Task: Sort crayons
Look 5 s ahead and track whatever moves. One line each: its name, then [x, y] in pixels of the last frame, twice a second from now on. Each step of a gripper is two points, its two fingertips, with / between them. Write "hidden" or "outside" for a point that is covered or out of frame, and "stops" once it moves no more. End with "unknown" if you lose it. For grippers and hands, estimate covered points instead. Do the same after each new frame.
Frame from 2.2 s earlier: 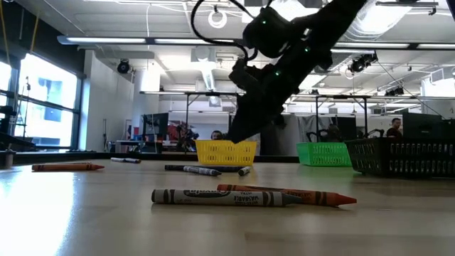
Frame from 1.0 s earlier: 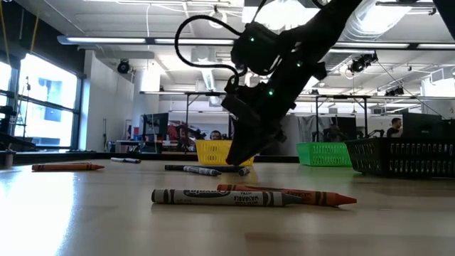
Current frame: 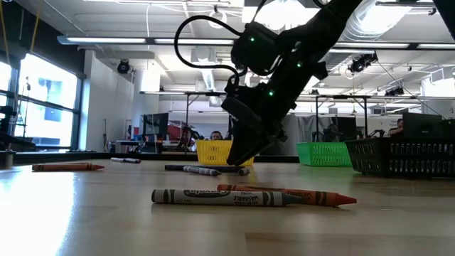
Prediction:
purple crayon: [223, 169] [225, 169] [225, 166] [225, 144] [229, 132] [235, 135] hidden hidden hidden hidden hidden
robot's right gripper: [230, 164]/[235, 165] [230, 179]/[234, 179] [228, 170]/[228, 170] [223, 138]/[223, 138] [231, 132]/[232, 132] [233, 135]/[238, 136] [222, 125]/[227, 129] [238, 136]/[239, 134] [240, 139]/[250, 142] [246, 165]/[258, 170] [242, 162]/[254, 168]

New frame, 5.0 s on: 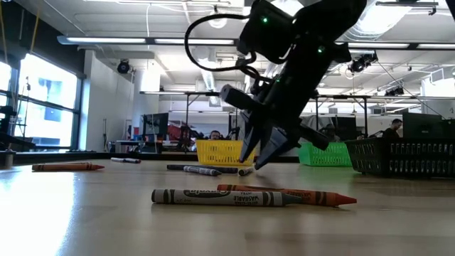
gray crayon: [246, 171] [246, 171] [246, 171] [246, 171] [246, 171] [246, 171] [247, 171] [251, 171] [256, 159] [278, 118] [330, 90]
robot's right gripper: [242, 162]/[254, 168] [241, 137]/[253, 140] [244, 158]/[256, 157] [242, 162]/[254, 160] [241, 161]/[254, 160] [245, 181]/[259, 179] [247, 182]/[256, 181] [251, 176]/[252, 176] [254, 159]/[254, 159] [274, 122]/[274, 122] [310, 81]/[310, 81]

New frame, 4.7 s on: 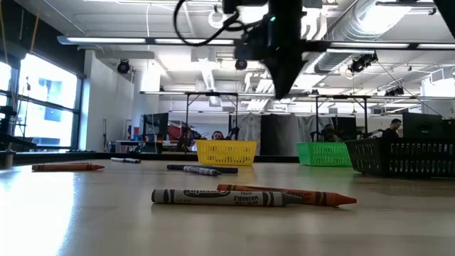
gray crayon: [287, 96] [358, 85] hidden hidden hidden hidden hidden hidden hidden hidden hidden
robot's right gripper: [285, 98]/[285, 98] [352, 89]/[352, 89] [378, 117]/[378, 117] [382, 132]/[386, 133] [387, 126]/[395, 127] [256, 54]/[263, 63] [182, 36]/[193, 55] [258, 98]/[268, 110] [268, 148]/[284, 159] [272, 183]/[288, 188] [283, 205]/[297, 205]

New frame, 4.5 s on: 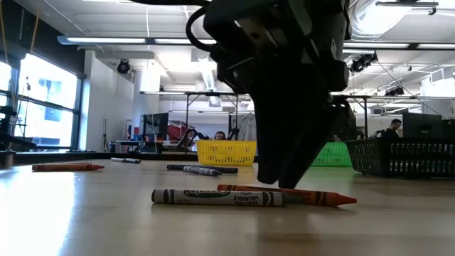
orange crayon: [287, 196] [289, 196] [291, 196] [291, 181] [288, 141] [286, 102] [302, 96] [331, 122] [346, 141] hidden hidden
robot's right gripper: [272, 183]/[288, 188] [283, 205]/[297, 205] [290, 210]/[307, 211] [299, 211]/[313, 210] [302, 205]/[303, 205] [281, 112]/[282, 112] [299, 95]/[299, 95] [323, 118]/[323, 118] [330, 128]/[330, 128] [330, 130]/[333, 130] [316, 123]/[324, 124]

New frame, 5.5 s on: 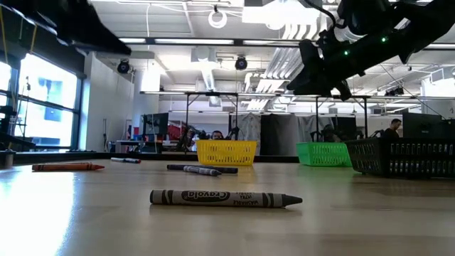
robot's left gripper: [132, 53]/[132, 53] [113, 116]/[113, 117] [112, 134]/[112, 134] [109, 146]/[109, 147] [120, 144]/[118, 147] [121, 142]/[118, 148] [119, 141]/[115, 147] [112, 153]/[108, 159] [120, 149]/[114, 155] [119, 152]/[113, 157] [118, 159]/[109, 163]
robot's right gripper: [287, 89]/[293, 93] [285, 83]/[290, 89] [284, 82]/[289, 88] [284, 82]/[289, 88] [285, 83]/[289, 87] [285, 84]/[289, 88] [285, 84]/[290, 89] [286, 86]/[290, 90] [287, 89]/[292, 93] [289, 93]/[294, 97] [291, 99]/[296, 102]

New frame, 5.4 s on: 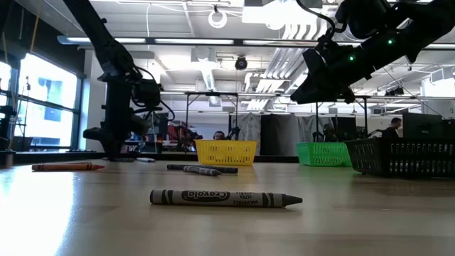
gray crayon: [118, 160] [126, 154] [146, 135] [201, 78] [222, 48] [241, 28] [261, 22] [267, 15] stops
orange crayon: [146, 160] [167, 160] [179, 160] stops
robot's left gripper: [113, 161]/[111, 162] [108, 159]/[108, 159] [142, 135]/[142, 135] [200, 77]/[200, 77] [221, 51]/[221, 51] [239, 41]/[239, 41] [264, 27]/[264, 27] [268, 21]/[268, 21] [269, 14]/[269, 14] [270, 18]/[270, 18] [270, 19]/[270, 19]
robot's right gripper: [291, 99]/[296, 102] [291, 99]/[296, 102] [293, 103]/[298, 106] [295, 107]/[301, 110] [305, 110]/[311, 112] [278, 58]/[280, 64] [286, 13]/[284, 23] [285, 11]/[284, 20] [281, 4]/[280, 13] [262, 5]/[263, 13] [258, 12]/[259, 13]

